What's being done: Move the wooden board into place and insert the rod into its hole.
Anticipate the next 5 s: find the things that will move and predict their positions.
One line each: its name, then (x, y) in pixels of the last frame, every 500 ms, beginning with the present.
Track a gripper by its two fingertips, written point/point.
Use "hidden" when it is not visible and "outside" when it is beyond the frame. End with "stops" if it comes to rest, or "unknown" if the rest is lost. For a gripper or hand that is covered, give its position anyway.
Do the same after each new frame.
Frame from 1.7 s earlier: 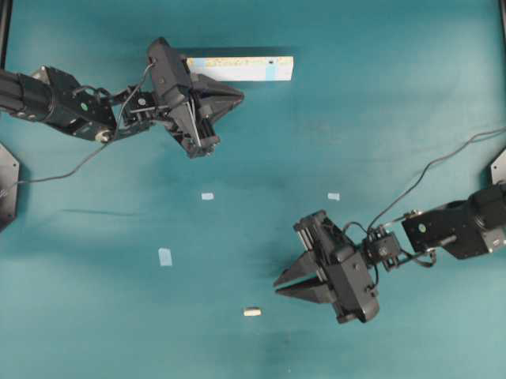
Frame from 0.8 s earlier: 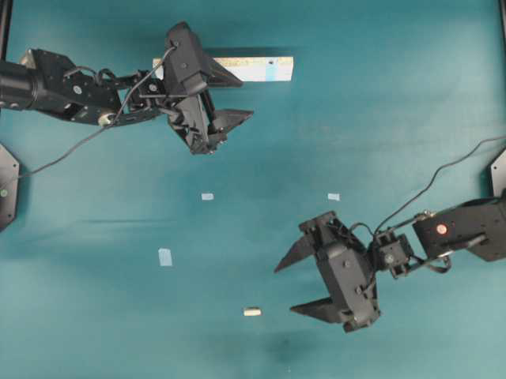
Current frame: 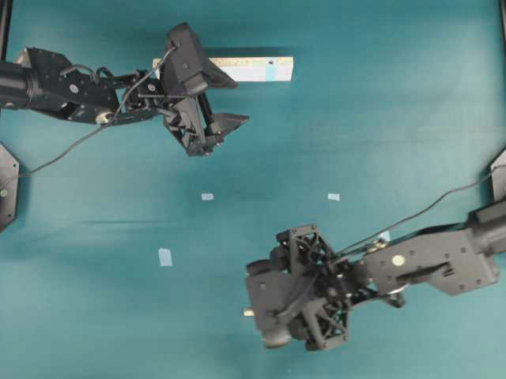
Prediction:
white wooden board with hole: (223, 69) (223, 69) (223, 69) (223, 69) (223, 69) (223, 69) (224, 70) (228, 68) (240, 78) (261, 123) (274, 166)
robot's left gripper: (232, 80)/(248, 125) (226, 86)/(242, 131) (238, 76)/(245, 127) (214, 42)/(223, 92) (212, 49)/(220, 97) (203, 44)/(212, 92) (202, 55)/(209, 98) (207, 66)/(210, 80) (219, 69)/(223, 83) (237, 128)/(240, 143) (248, 167)/(250, 181)
robot's right gripper: (273, 325)/(264, 274) (253, 330)/(248, 279) stops

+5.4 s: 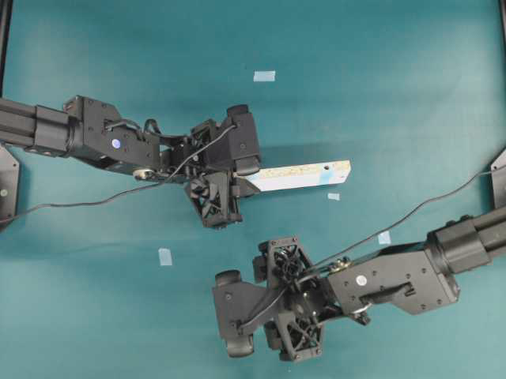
robot's left gripper: (253, 177)/(255, 191) (250, 179)/(252, 193) (247, 169)/(252, 204) (247, 170)/(252, 203) (243, 171)/(248, 204) (241, 171)/(246, 204) stops
robot's right gripper: (253, 332)/(249, 281) (253, 332)/(249, 281) (253, 332)/(249, 281) (248, 333)/(249, 282) (236, 338)/(239, 288) (233, 329)/(235, 299) (231, 329)/(233, 301) (229, 325)/(231, 298) (230, 323)/(232, 299) (234, 314)/(235, 308) (228, 309)/(228, 303)

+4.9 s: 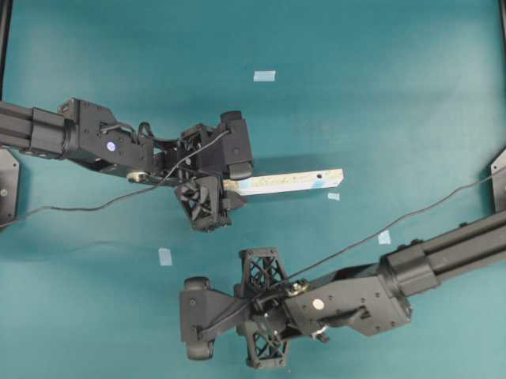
short wooden rod: hidden hidden hidden (277, 223) (297, 194) (316, 170) (337, 163) (322, 168) (318, 174) (313, 174) (313, 172)
robot's right gripper: (231, 310)/(231, 304) (219, 307)/(219, 301) (245, 275)/(245, 269) (268, 231)/(267, 224) (297, 192)/(296, 186) (318, 171)/(317, 165) (346, 165)/(345, 159) (325, 171)/(324, 165) (322, 176)/(321, 171) (316, 176)/(315, 171) (316, 174)/(316, 168)

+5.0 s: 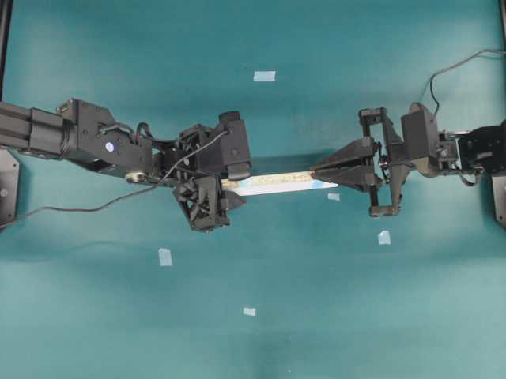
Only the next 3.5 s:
robot's right gripper: (316, 173)/(316, 168) (320, 177)/(319, 171) (323, 178)/(322, 173) (326, 179)/(325, 174) (325, 177)/(325, 171) (325, 192)/(323, 152) (333, 184)/(332, 139) (345, 180)/(344, 132)

